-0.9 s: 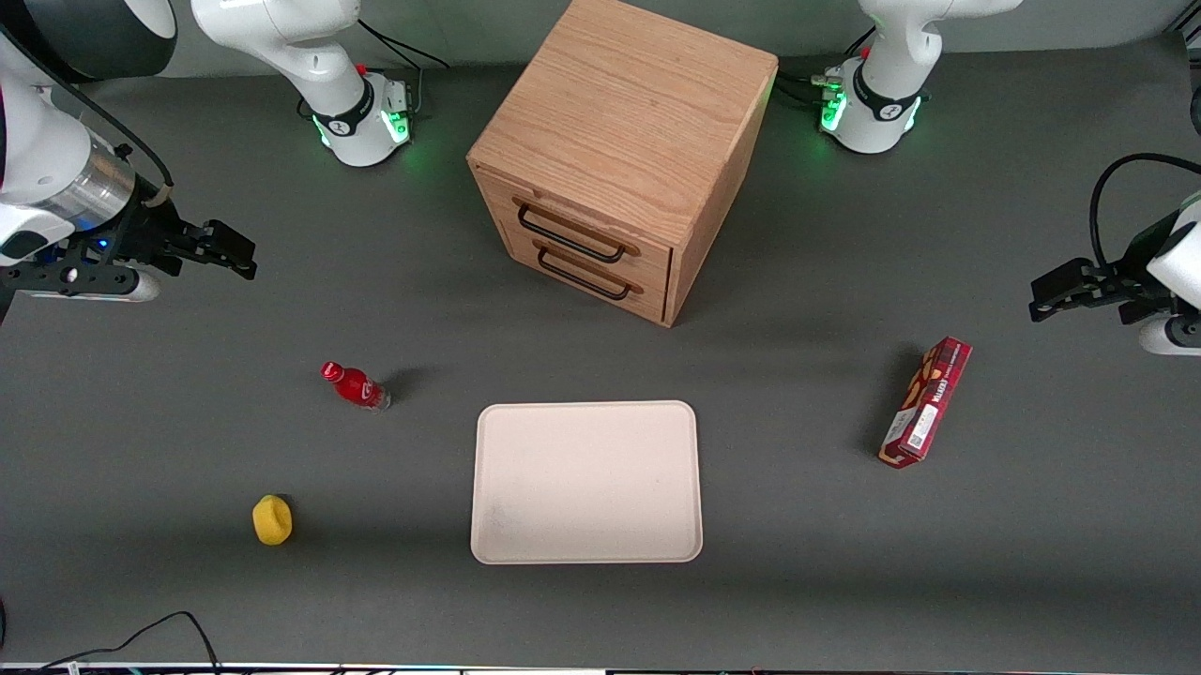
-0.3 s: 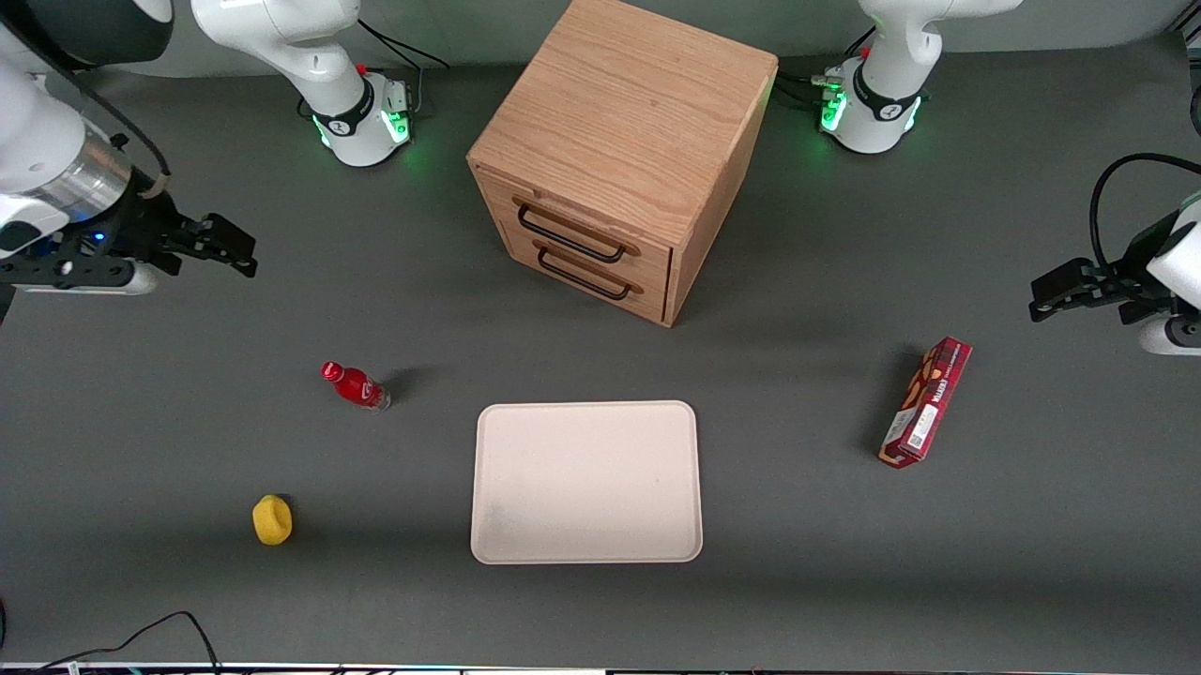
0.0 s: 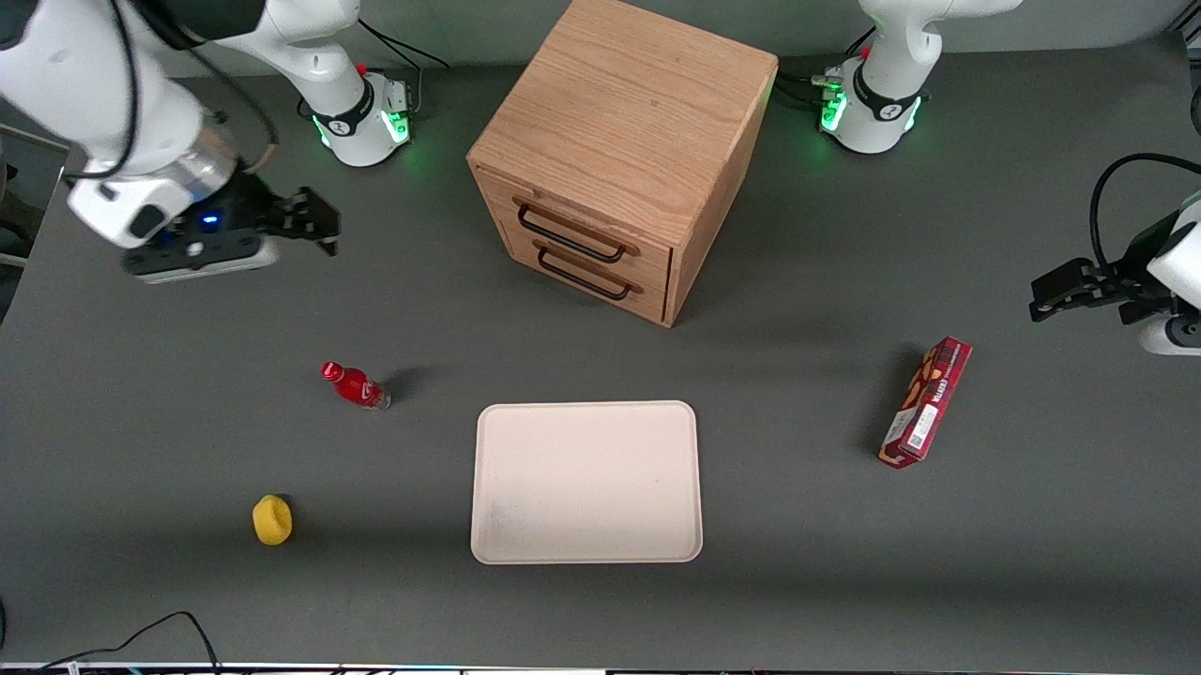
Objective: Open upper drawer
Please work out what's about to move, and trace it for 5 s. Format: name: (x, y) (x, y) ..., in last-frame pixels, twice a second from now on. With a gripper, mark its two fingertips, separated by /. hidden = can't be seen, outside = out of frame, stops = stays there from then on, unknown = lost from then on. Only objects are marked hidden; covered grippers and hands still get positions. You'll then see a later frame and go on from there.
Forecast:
upper wooden drawer with black handle: (606, 163) (606, 163) (606, 163) (606, 163) (606, 163) (599, 177) (588, 197) (578, 217) (567, 237) (558, 256) (549, 272)
gripper: (259, 263)/(331, 251) (426, 265)/(477, 218) (503, 280)/(532, 225) (544, 289)/(569, 238) (557, 289)/(581, 239) (560, 293)/(584, 244) (546, 336)/(572, 289) (532, 356)/(560, 309) (521, 375)/(550, 329) (505, 395)/(535, 350) (491, 411)/(521, 366)

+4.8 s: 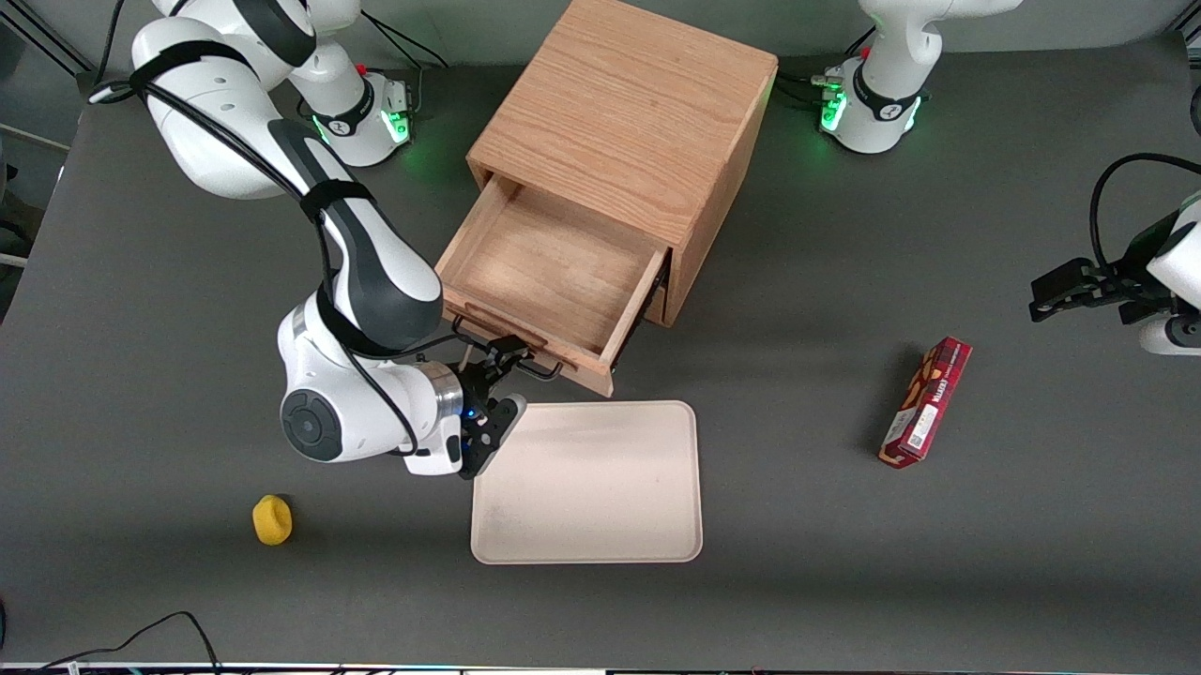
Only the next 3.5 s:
upper wooden drawer with black handle: (554, 264) (544, 281) (534, 298) (527, 307) stops
gripper: (500, 401)/(529, 356) (482, 420)/(512, 374) (459, 442)/(487, 392) (444, 454)/(473, 402) (438, 459)/(468, 406) (367, 432)/(410, 367) (227, 368)/(299, 337) (196, 310)/(265, 301)

